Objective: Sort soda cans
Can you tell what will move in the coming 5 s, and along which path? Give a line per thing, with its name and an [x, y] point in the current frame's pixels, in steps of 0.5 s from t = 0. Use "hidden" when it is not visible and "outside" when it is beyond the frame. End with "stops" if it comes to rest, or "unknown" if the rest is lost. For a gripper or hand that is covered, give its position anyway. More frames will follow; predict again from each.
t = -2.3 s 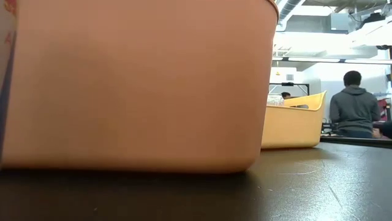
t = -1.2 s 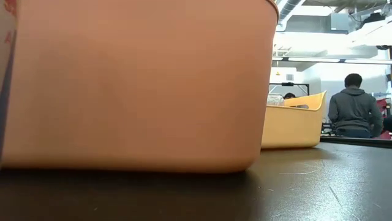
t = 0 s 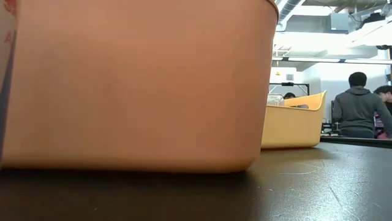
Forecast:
blue and silver soda can: hidden hidden hidden hidden [376, 88] [372, 82] [370, 42] hidden hidden hidden hidden

